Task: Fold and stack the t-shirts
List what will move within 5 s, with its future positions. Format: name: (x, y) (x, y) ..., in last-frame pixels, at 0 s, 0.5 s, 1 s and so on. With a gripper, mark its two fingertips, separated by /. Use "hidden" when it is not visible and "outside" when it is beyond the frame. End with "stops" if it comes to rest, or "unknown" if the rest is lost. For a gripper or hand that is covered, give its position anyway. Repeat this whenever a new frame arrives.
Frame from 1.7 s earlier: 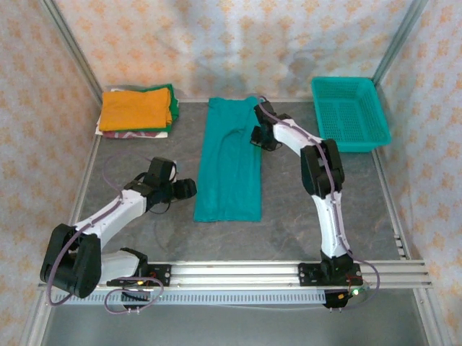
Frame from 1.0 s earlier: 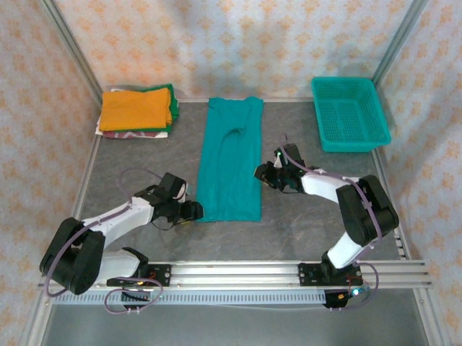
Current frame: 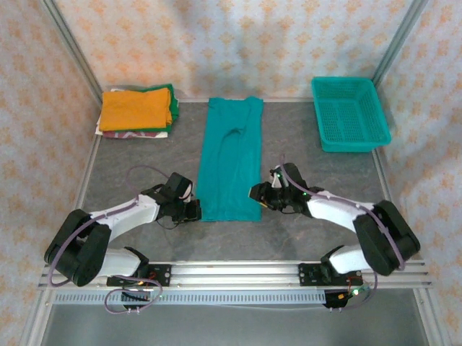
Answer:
teal t-shirt: (231, 161) (231, 161) (231, 161) (231, 161) (231, 161) (232, 166) (233, 162) (234, 151) (234, 146) (234, 144) (233, 142)
robot's left gripper: (200, 217)/(200, 217) (200, 217)/(200, 217) (200, 217)/(200, 217) (200, 217)/(200, 217) (200, 214)/(201, 214) (204, 226)/(204, 226) (203, 202)/(203, 202) (207, 165)/(207, 165) (207, 155)/(207, 155) (209, 146)/(209, 146) (198, 122)/(208, 122)
robot's right gripper: (250, 195)/(257, 199) (255, 208)/(263, 212) (253, 213)/(260, 217) (256, 212)/(261, 215) (258, 213)/(258, 213) (262, 223)/(262, 223) (262, 195)/(262, 195) (263, 167)/(263, 167) (261, 158)/(262, 158) (259, 146)/(259, 146) (262, 123)/(268, 129)

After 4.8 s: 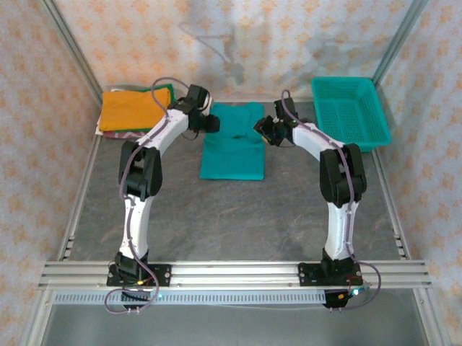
teal t-shirt: (234, 142) (232, 143) (231, 144) (230, 147) (228, 153) stops
robot's left gripper: (206, 128)/(216, 128) (200, 151)/(208, 151) (207, 172)/(213, 172) (202, 183)/(209, 183) (193, 184)/(203, 182) (192, 193)/(201, 191) (193, 193)/(200, 192) (198, 190)/(199, 190) stops
robot's right gripper: (256, 130)/(263, 136) (254, 149)/(255, 150) (247, 172)/(247, 172) (252, 180)/(252, 180) (253, 171)/(256, 173) (253, 171)/(257, 174) (255, 178)/(259, 181) (256, 184)/(262, 188) (254, 183)/(261, 188) (250, 187)/(255, 191) (253, 184)/(258, 188)

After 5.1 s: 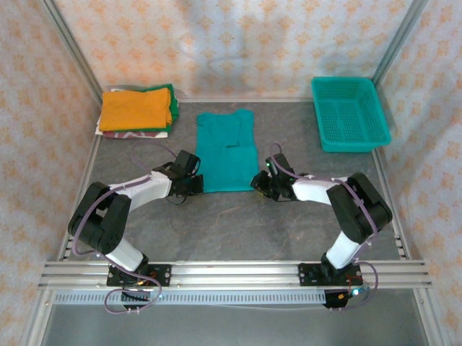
teal t-shirt: (227, 152) (228, 162) (230, 171) (231, 170) (233, 163) (235, 155) stops
robot's left gripper: (198, 188)/(198, 188) (197, 187)/(197, 187) (194, 210)/(194, 210) (195, 177)/(195, 177) (200, 152)/(200, 152) (190, 125)/(204, 124) (209, 160)/(219, 160) (206, 166)/(216, 165) (198, 152)/(213, 149) (205, 161)/(218, 159) (213, 158)/(217, 158)
robot's right gripper: (253, 184)/(258, 187) (257, 184)/(257, 184) (259, 203)/(259, 203) (264, 176)/(264, 176) (267, 151)/(267, 151) (260, 119)/(267, 124) (247, 159)/(249, 160) (247, 164)/(251, 167) (263, 148)/(273, 154) (259, 155)/(269, 161) (259, 156)/(267, 161)

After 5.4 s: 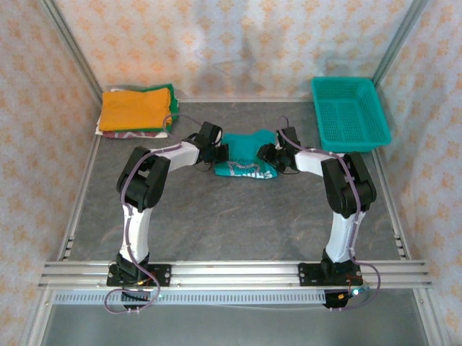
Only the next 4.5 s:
teal t-shirt: (245, 155) (230, 149) (202, 126) (175, 102) (152, 95) (142, 99) stops
robot's left gripper: (226, 156)/(226, 156) (208, 144)/(208, 144) (187, 110)/(188, 110) (162, 87)/(162, 87) (135, 79)/(135, 79) (105, 97)/(121, 97) (86, 89)/(115, 82) (130, 167)/(156, 162) (131, 169)/(156, 164) (137, 166)/(162, 163)
robot's right gripper: (259, 155)/(267, 161) (254, 143)/(265, 148) (234, 148)/(246, 151) (228, 147)/(240, 149) (232, 153)/(244, 155) (231, 149)/(245, 151) (250, 136)/(271, 137) (303, 153)/(328, 159) (324, 156)/(347, 166) (312, 163)/(336, 168)

